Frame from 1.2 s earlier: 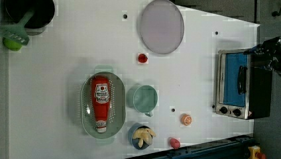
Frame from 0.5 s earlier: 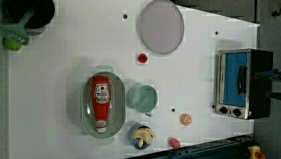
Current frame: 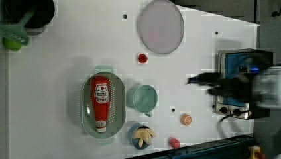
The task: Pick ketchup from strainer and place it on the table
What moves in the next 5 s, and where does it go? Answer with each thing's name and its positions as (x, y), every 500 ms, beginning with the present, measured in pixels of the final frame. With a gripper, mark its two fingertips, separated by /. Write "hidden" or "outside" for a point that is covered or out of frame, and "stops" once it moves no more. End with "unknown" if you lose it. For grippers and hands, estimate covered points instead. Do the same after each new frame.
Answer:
red ketchup bottle: (101, 102) (101, 102) (101, 102) (102, 102) (104, 101) (105, 104) (112, 111) (138, 105) (180, 79) (218, 66) (226, 71)
black robot gripper: (187, 81)/(208, 91) (131, 102)/(145, 108) (106, 107)/(115, 112) (101, 104)/(112, 107) (97, 101)/(111, 102) (97, 101)/(111, 102) (103, 109)/(117, 110) (128, 103)/(143, 104) (170, 76)/(186, 76) (209, 62)/(223, 62) (218, 67)/(231, 66)

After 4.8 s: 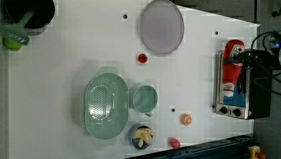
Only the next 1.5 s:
red ketchup bottle: (233, 66) (215, 78) (192, 80) (180, 87)
black robot gripper: (225, 61)/(238, 60) (208, 74)/(221, 74) (186, 76)/(197, 77) (175, 82)/(185, 83)

